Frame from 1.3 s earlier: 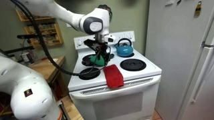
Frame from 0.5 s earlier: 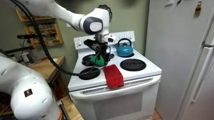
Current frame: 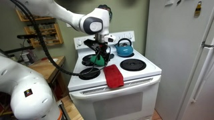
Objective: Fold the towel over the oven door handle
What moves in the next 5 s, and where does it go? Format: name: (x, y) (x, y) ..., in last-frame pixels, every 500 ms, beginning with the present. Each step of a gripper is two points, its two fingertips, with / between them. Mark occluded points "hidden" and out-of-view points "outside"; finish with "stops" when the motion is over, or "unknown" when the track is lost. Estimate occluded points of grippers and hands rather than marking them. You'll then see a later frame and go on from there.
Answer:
gripper: (109, 66)/(102, 61) (110, 68)/(104, 62) (115, 72)/(109, 66) (115, 71)/(109, 65) (115, 71)/(109, 65) (118, 69)/(113, 63) (120, 67)/(115, 61) (119, 65)/(114, 59) (115, 66)/(112, 62) (117, 68)/(114, 64) (118, 68)/(116, 65)

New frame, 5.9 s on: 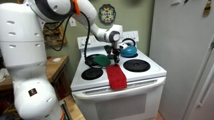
gripper: (116, 66)/(116, 66) (114, 67)/(113, 67) (114, 68)/(114, 68) (113, 63)/(112, 63) (109, 64)/(109, 63) (109, 63)/(109, 63) (109, 63)/(109, 63) (110, 66)/(109, 65) (110, 67)/(110, 67) (111, 67)/(111, 67) (111, 63)/(111, 63)

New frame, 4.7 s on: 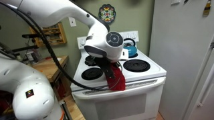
red towel: (115, 78) (115, 78) (116, 80) (115, 84) (115, 89) (115, 92) (115, 93) (115, 96) (115, 98) stops
gripper: (111, 65)/(111, 65) (111, 62)/(111, 62) (110, 64)/(110, 64) (104, 70)/(104, 69) (104, 78)/(104, 77) (109, 85)/(108, 85) (109, 85)/(109, 85) (115, 94)/(114, 93) (121, 102)/(120, 102) (121, 107)/(121, 107) (123, 111)/(122, 109)

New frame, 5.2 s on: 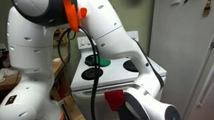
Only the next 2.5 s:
gripper: (124, 113)/(123, 108) (127, 118)/(123, 104) outside/(123, 108) outside/(124, 113) outside/(126, 107) (128, 111)/(123, 95)

